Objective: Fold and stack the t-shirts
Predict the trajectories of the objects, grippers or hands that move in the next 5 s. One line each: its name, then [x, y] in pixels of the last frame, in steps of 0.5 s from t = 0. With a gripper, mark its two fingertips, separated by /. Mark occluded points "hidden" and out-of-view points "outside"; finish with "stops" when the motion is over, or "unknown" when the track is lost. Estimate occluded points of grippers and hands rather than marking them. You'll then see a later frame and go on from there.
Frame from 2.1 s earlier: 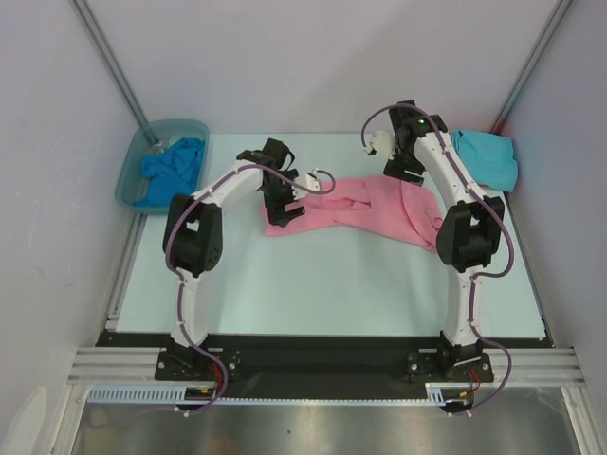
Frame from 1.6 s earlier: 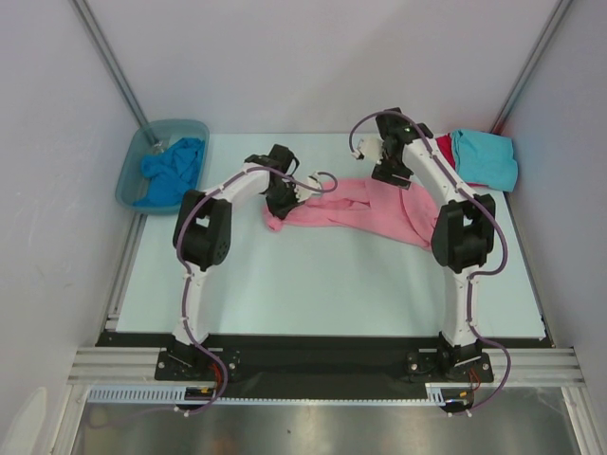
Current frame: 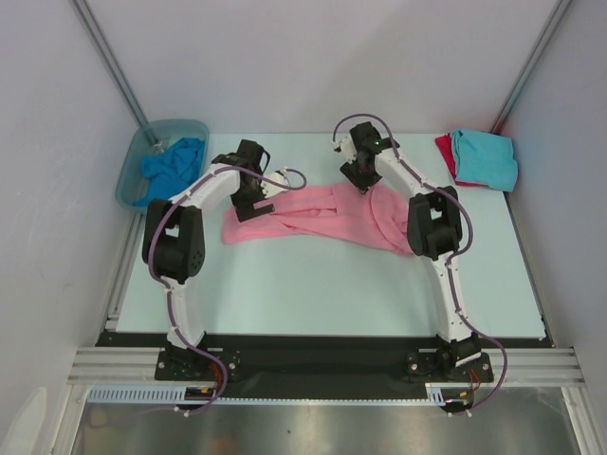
pink t-shirt: [330, 215] [330, 215] [330, 215] [330, 215] [330, 215] [330, 211] [340, 191] [345, 187] stops
robot's left gripper: [237, 193]/[246, 219] [239, 192]/[248, 219] [239, 192]/[248, 219] [239, 194]/[249, 220] [239, 194]/[249, 220] [240, 188]/[251, 215] [244, 183]/[255, 210] [268, 177]/[278, 203] [287, 200]/[292, 222] [275, 191]/[282, 213] [273, 204]/[277, 217]
robot's right gripper: [363, 192]/[375, 181] [363, 184]/[373, 174] [369, 187]/[376, 180] [370, 186]/[375, 181] [371, 187]/[373, 185] [378, 170]/[378, 170] [413, 94]/[413, 94] [424, 99]/[424, 99] stops

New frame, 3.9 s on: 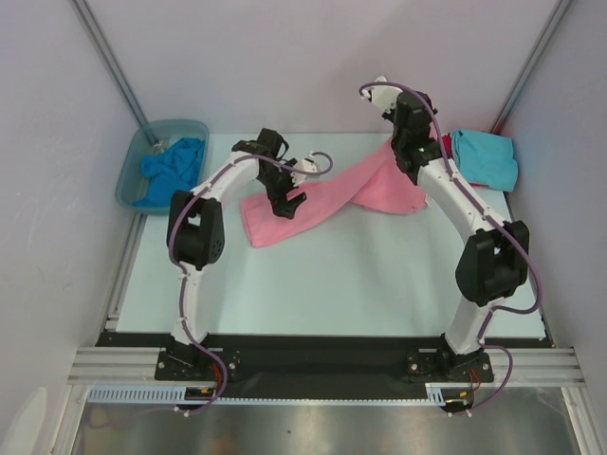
pink t-shirt: [345, 187] [345, 187] [345, 187] [345, 185] [335, 174] [329, 168] [334, 195] [330, 226] [315, 260] [317, 254] [312, 201]
robot's left gripper: [288, 194]/[293, 218] [277, 192]/[284, 214] [273, 202]/[277, 218] [271, 205]/[271, 205] [252, 134]/[252, 134] [234, 135]/[234, 135] [239, 161]/[239, 161] [243, 220]/[243, 220] [230, 289]/[230, 289] [246, 220]/[246, 220] [221, 108]/[221, 108]
robot's right gripper: [424, 101]/[424, 101] [421, 104]/[421, 104] [422, 102]/[422, 102] [421, 102]/[421, 102] [420, 107]/[420, 107] [433, 98]/[433, 98] [428, 134]/[428, 134] [410, 220]/[410, 220] [402, 282]/[402, 282] [410, 220]/[410, 220] [431, 123]/[431, 123]

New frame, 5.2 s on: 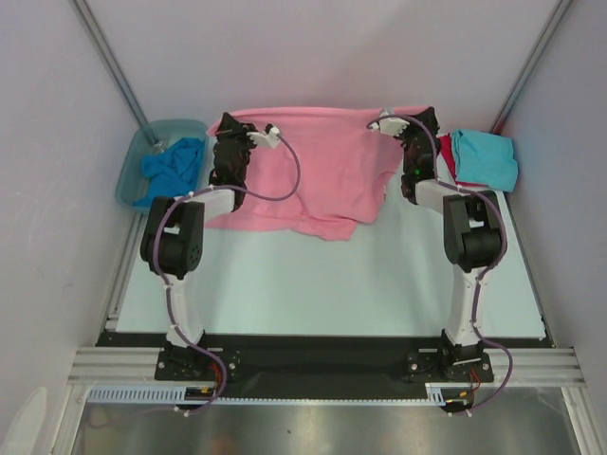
pink t-shirt: [308, 171] [308, 178] [302, 183] [296, 188] [291, 189] stops
robot's left gripper: [226, 114]/[226, 114] [235, 132]/[235, 132] [220, 122]/[229, 140] [204, 124]/[218, 149] [212, 122]/[224, 145] [234, 107]/[249, 133] [231, 132]/[246, 157] [229, 171]/[233, 202] [232, 203]/[231, 232] [229, 199]/[228, 228] [229, 194]/[227, 222]
robot's right gripper: [431, 107]/[431, 107] [418, 123]/[419, 121] [402, 144]/[416, 122] [381, 174]/[394, 146] [378, 207]/[385, 179] [379, 208]/[386, 181] [378, 221]/[384, 194] [354, 237]/[355, 213] [342, 231]/[343, 208] [342, 231]/[343, 207] [344, 243]/[343, 222]

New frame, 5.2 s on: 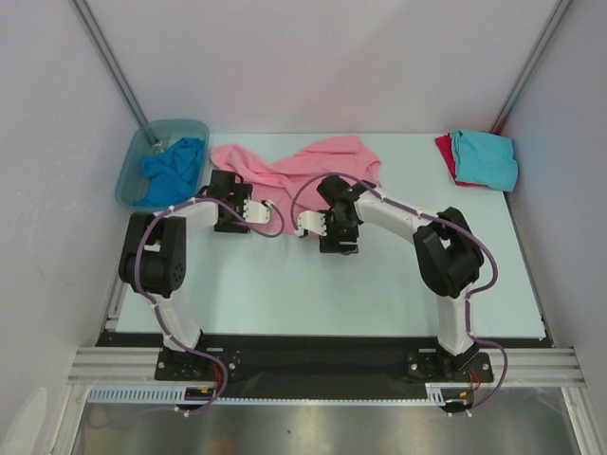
pink t-shirt: [287, 190] [287, 190] [289, 186] [301, 177] [310, 184] [312, 203] [312, 220] [315, 227] [317, 235] stops
robot's left gripper: [229, 193]/[227, 222] [228, 194]/[227, 222] [229, 215]/[229, 215] [237, 201]/[237, 201] [240, 218]/[240, 218] [238, 242]/[238, 242] [239, 274]/[239, 274] [239, 259]/[226, 284] [248, 199]/[245, 227] [255, 191]/[258, 217] [252, 191]/[254, 217]
robot's right gripper: [346, 254]/[344, 232] [339, 245]/[338, 224] [341, 227]/[341, 226] [373, 187]/[373, 187] [388, 213]/[388, 213] [388, 228]/[388, 228] [388, 272]/[388, 272] [390, 269]/[389, 243] [374, 198]/[374, 198] [383, 178]/[383, 178] [386, 179]/[386, 179]

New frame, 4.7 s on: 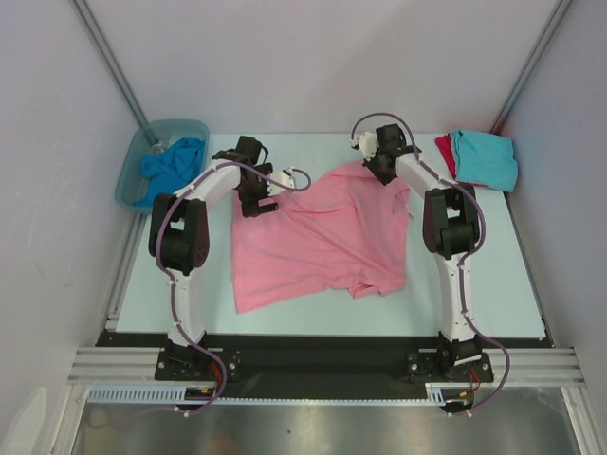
pink t-shirt: [318, 236] [318, 236] [318, 236] [317, 235] [312, 235] [303, 234] [298, 233] [294, 232] stops
robot's left gripper: [253, 189]/[257, 216] [251, 193]/[252, 220] [250, 200]/[249, 225] [240, 203]/[238, 227] [228, 205]/[226, 228] [208, 207]/[207, 229] [203, 209]/[203, 230] [197, 211]/[199, 233] [192, 207]/[195, 230] [193, 204]/[196, 227] [207, 186]/[210, 211]
robot's right gripper: [384, 178]/[384, 178] [390, 176]/[390, 176] [404, 171]/[404, 171] [402, 171]/[402, 171] [388, 180]/[388, 180] [387, 178]/[387, 178] [386, 176]/[386, 176] [365, 163]/[366, 162] [362, 174]/[362, 173] [381, 169]/[381, 169] [395, 168]/[395, 168]

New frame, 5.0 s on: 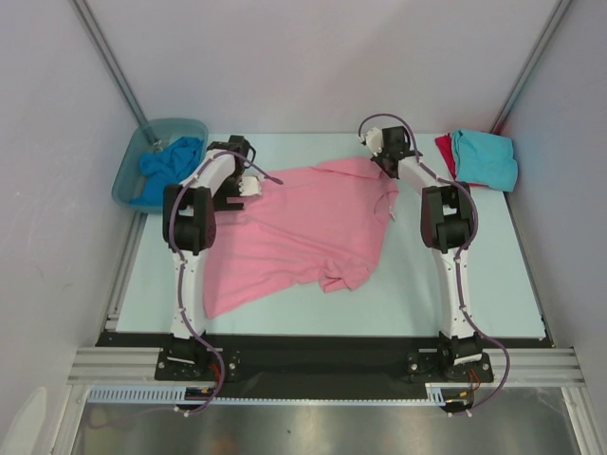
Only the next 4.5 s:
robot's left gripper: [206, 187]/[209, 212] [219, 181]/[221, 207] [221, 180]/[223, 206] [221, 182]/[223, 208] [220, 180]/[222, 207] [221, 179]/[224, 206] [222, 186]/[224, 213] [223, 184]/[225, 212] [227, 187]/[229, 215] [227, 187]/[229, 215]
robot's right gripper: [395, 168]/[395, 168] [390, 174]/[392, 173] [369, 177]/[377, 169] [367, 175]/[375, 166] [369, 171]/[369, 171] [358, 166]/[367, 156] [380, 166]/[400, 164] [370, 165]/[381, 168] [381, 167]/[390, 172] [376, 170]/[384, 175]

